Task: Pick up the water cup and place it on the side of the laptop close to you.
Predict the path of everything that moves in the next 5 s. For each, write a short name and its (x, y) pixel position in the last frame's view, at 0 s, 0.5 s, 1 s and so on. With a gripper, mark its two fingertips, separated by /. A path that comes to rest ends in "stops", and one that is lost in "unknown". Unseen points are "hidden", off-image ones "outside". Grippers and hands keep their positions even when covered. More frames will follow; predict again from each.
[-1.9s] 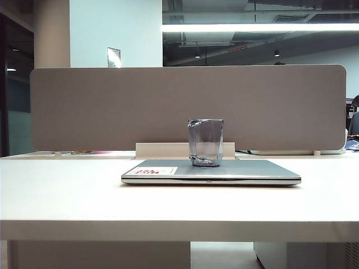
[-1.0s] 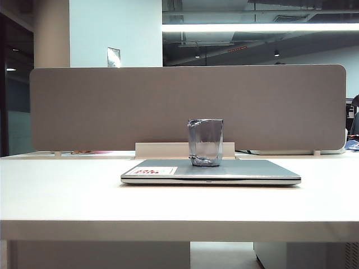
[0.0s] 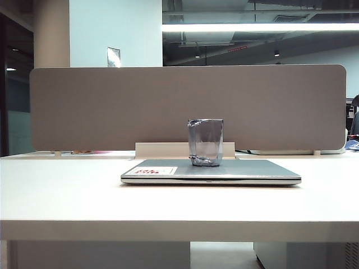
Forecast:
robot's left gripper: outside (66, 65)/(67, 65) (127, 92)/(128, 92) (154, 118)/(154, 118) (166, 131)/(171, 131) (193, 136)/(198, 136) (195, 133)/(200, 133) (209, 132)/(211, 132) (219, 139)/(228, 139) (214, 139)/(226, 141) (217, 145)/(229, 146)
robot's right gripper: outside (358, 45)/(358, 45) (338, 68)/(338, 68) (337, 69)/(337, 69) (337, 70)/(337, 70) (338, 78)/(338, 78) stops

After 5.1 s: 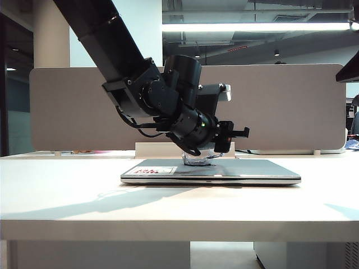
clear glass cup with handle: (201, 142) (201, 142) (201, 141) (204, 125) (208, 110) (202, 154) (210, 161) (212, 164) (216, 164) stops
robot's left gripper: (218, 144)/(230, 145) (223, 133)/(234, 133) (227, 137)/(229, 137) (223, 112)/(224, 112) (248, 93)/(249, 93) (239, 144)/(241, 144) (241, 150)/(242, 150) (250, 164)/(257, 164) (252, 167)/(264, 167) (247, 169)/(267, 171) (250, 175)/(272, 178)
robot's right gripper: (338, 79)/(338, 79) (338, 79)/(338, 79) (338, 79)/(338, 79) (338, 79)/(338, 79) (339, 79)/(339, 79) (352, 83)/(352, 83) (352, 84)/(352, 84) (352, 85)/(352, 85) (353, 87)/(353, 87) stops

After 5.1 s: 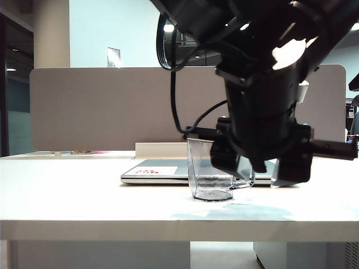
robot's left gripper: (251, 178)/(273, 182) (233, 114)/(244, 116) (159, 32)/(164, 33) (82, 34)/(86, 35) (39, 56)/(44, 56) (7, 75)/(12, 75) outside outside outside outside outside
robot's right gripper: (351, 88)/(351, 88) (351, 88)/(351, 88) (351, 88)/(351, 88) (355, 84)/(355, 84) outside outside outside outside outside outside outside

